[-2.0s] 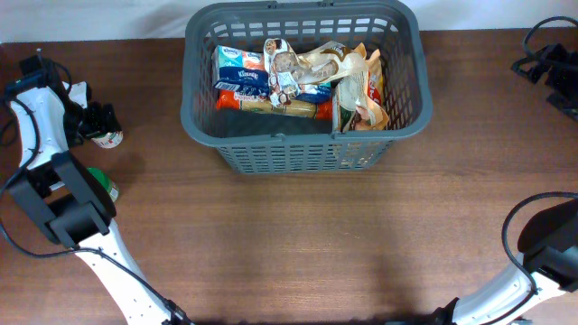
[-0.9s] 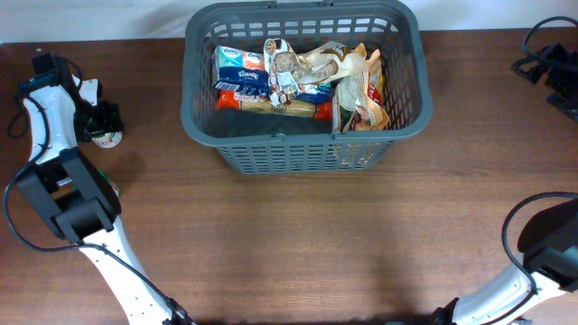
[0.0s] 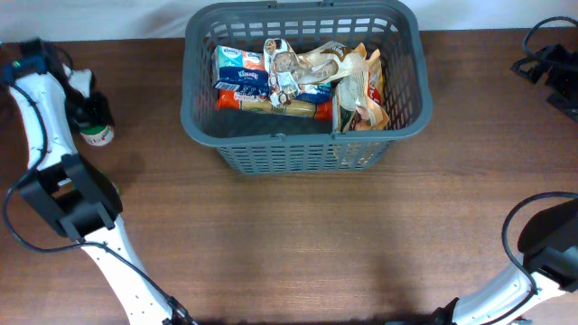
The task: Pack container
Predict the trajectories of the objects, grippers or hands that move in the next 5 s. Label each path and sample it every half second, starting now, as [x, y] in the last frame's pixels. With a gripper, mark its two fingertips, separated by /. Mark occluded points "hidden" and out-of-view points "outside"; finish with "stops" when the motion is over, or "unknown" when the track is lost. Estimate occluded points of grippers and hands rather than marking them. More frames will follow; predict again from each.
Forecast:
robot's left gripper: [85, 125]/[108, 120] [96, 41]/[96, 41] [64, 94]/[96, 87] [58, 131]/[90, 117] [70, 125]/[99, 112] [42, 54]/[76, 44] [50, 50]/[88, 40] [69, 109]/[105, 98] [70, 136]/[103, 123] [77, 136]/[106, 124] [82, 120]/[110, 110]

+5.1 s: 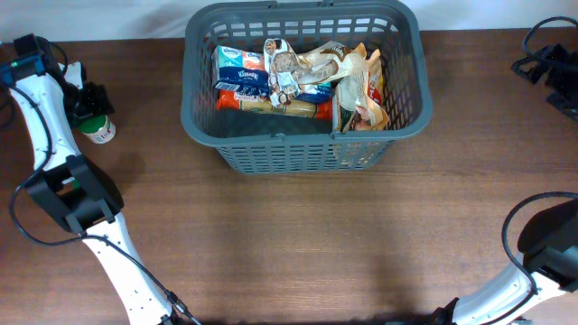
green-lidded jar with white label: [94, 124] [94, 124] [94, 124] [92, 123] [85, 111] [98, 74] hidden hidden hidden hidden hidden
robot's left gripper: [81, 119]/[110, 109] [83, 121]/[110, 111] [86, 132]/[112, 123] [87, 132]/[108, 124] [83, 124]/[105, 116] [89, 74]/[115, 71] outside [257, 67]/[271, 92] [255, 120]/[264, 141] [249, 133]/[258, 153] [240, 74]/[269, 110]

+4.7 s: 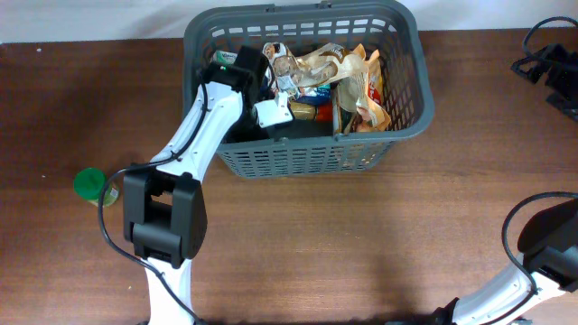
green-lidded jar with green label: [96, 187] [96, 187] [96, 187] [96, 187] [96, 187] [96, 187] [96, 187] [96, 187] [94, 183] [91, 179] [166, 90]
beige and brown food pouch: [309, 71] [310, 87] [311, 102] [312, 117] stops
robot's left gripper: [244, 121]/[261, 156] [226, 23]/[266, 63] [119, 30]/[179, 49] [32, 143]/[82, 124] [73, 177]/[115, 160] [81, 198]/[120, 180] [80, 196]/[110, 184] [83, 199]/[114, 186] [89, 193]/[106, 187] [86, 184]/[105, 176] [87, 61]/[113, 63]

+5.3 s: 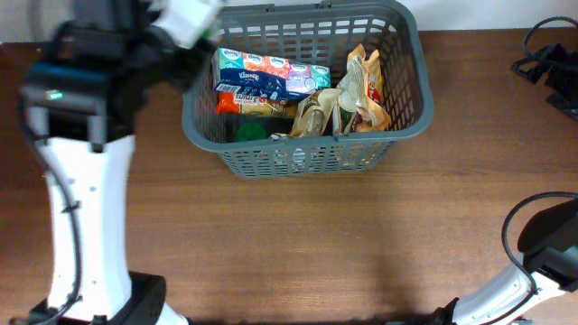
green-lidded jar with green label: [206, 43] hidden hidden [270, 127] stops
robot's left gripper: [177, 19]/[202, 38] [298, 85]/[305, 106] [281, 100]/[301, 137] [200, 5]/[254, 48] outside/[50, 43] stops
robot's right gripper: [516, 68]/[546, 95] [516, 68]/[546, 95] [516, 68]/[546, 95] [516, 68]/[546, 95] [516, 68]/[546, 95] [432, 51]/[474, 62] [421, 54]/[493, 32] [473, 175]/[540, 179] [441, 187]/[494, 191] [432, 192]/[482, 196] [432, 192]/[482, 196]

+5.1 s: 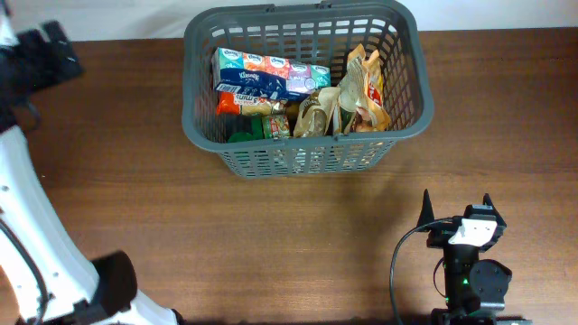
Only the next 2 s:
robot's left gripper: outside/[58, 44] [77, 145]/[143, 133] [133, 189]/[187, 187] [150, 203]/[199, 201] [151, 201]/[200, 200]

